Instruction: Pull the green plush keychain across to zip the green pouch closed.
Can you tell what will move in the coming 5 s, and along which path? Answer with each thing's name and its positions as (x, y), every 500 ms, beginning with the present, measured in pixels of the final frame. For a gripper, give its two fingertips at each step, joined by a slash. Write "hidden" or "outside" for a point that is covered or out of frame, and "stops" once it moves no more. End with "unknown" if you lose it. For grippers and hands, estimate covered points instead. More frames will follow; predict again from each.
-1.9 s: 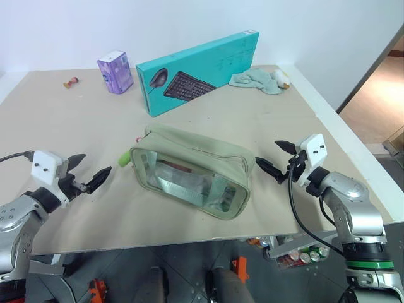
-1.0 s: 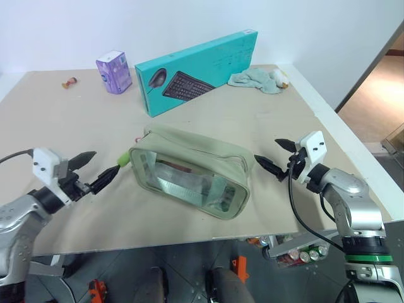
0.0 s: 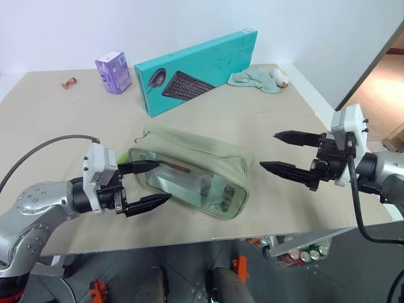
green zippered pouch: (193, 170) (191, 170) (191, 169) (190, 168) (189, 154) (191, 150) (194, 150) stops
green plush keychain: (126, 158) hidden hidden hidden hidden (134, 163) (137, 161) (136, 160) (138, 159) stops
left gripper: (161, 164)/(172, 195) (167, 164)/(178, 196) (177, 170)/(184, 205) (179, 173)/(186, 208) (177, 169)/(185, 204) (167, 160)/(181, 190) (163, 157)/(176, 186) (138, 152)/(156, 175) (121, 155)/(140, 168) (127, 158)/(139, 166) (133, 161)/(138, 164)
right gripper: (273, 135)/(259, 163) (253, 154)/(239, 184) (237, 171)/(223, 195) (233, 172)/(226, 177) (235, 144)/(229, 149) (236, 134)/(231, 140) (242, 135)/(236, 140) stops

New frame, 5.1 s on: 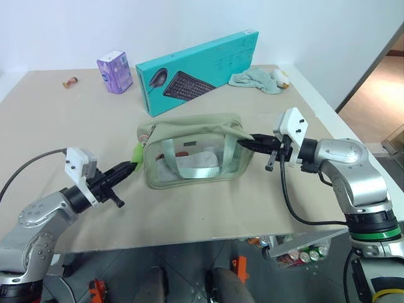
green plush keychain: (137, 157) (152, 130) (176, 106) (196, 104) (183, 115) (177, 118) stops
left gripper: (134, 162)/(138, 163) (149, 133)/(154, 135) (175, 110)/(180, 113) (202, 112)/(208, 116) (199, 118)/(205, 128) (171, 123)/(185, 148) (146, 128)/(164, 151) (150, 136)/(165, 150) (153, 137)/(162, 145) (157, 137)/(162, 140) (158, 136)/(163, 140)
right gripper: (242, 136)/(237, 141) (243, 136)/(237, 141) (243, 136)/(237, 141) (243, 136)/(238, 141) (243, 136)/(237, 141) (243, 136)/(237, 141) (243, 136)/(237, 141) (240, 125)/(233, 138) (233, 99)/(224, 130) (191, 106)/(182, 146) (184, 105)/(175, 140)

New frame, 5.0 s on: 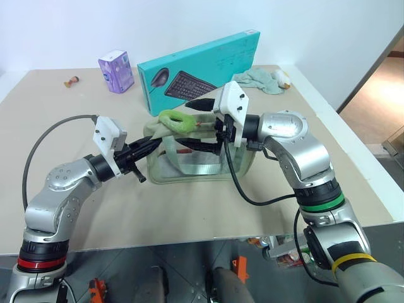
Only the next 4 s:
green zippered pouch: (199, 148) (200, 148) (203, 147) (208, 144) stops
green plush keychain: (177, 121) (179, 117) (185, 94) (191, 79) (207, 70) (253, 85) (278, 117) hidden (264, 158)
left gripper: (158, 136)/(163, 140) (158, 136)/(163, 140) (159, 135)/(165, 138) (163, 133)/(169, 136) (163, 132)/(169, 135) (161, 132)/(167, 135) (163, 134)/(169, 136) (163, 134)/(169, 136) (133, 127)/(153, 142)
right gripper: (184, 105)/(175, 140) (184, 117)/(179, 124) (193, 90)/(187, 98) (199, 72)/(194, 80) (214, 64)/(209, 71) (260, 81)/(254, 87) (280, 115)/(276, 120) (262, 143)/(260, 148) (281, 141)/(267, 160)

